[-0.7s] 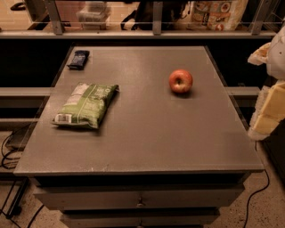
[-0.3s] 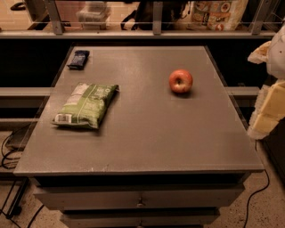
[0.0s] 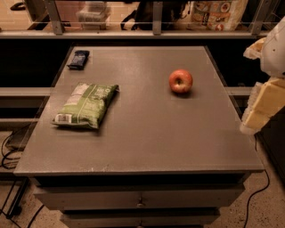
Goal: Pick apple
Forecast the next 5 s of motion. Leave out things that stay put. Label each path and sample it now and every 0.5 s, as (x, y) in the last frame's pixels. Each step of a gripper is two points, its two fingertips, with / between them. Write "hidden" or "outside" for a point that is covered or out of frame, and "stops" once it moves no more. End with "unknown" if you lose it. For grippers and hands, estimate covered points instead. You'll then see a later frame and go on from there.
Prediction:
robot gripper: (246, 130)/(245, 54) (228, 121)/(231, 51) (212, 115)/(214, 53) (199, 112)/(201, 55) (192, 108)/(195, 55) (188, 104)/(193, 55) (183, 102)/(190, 56) (178, 101)/(187, 58) (172, 100)/(183, 60) (174, 95)/(180, 70) (177, 89)/(180, 69)

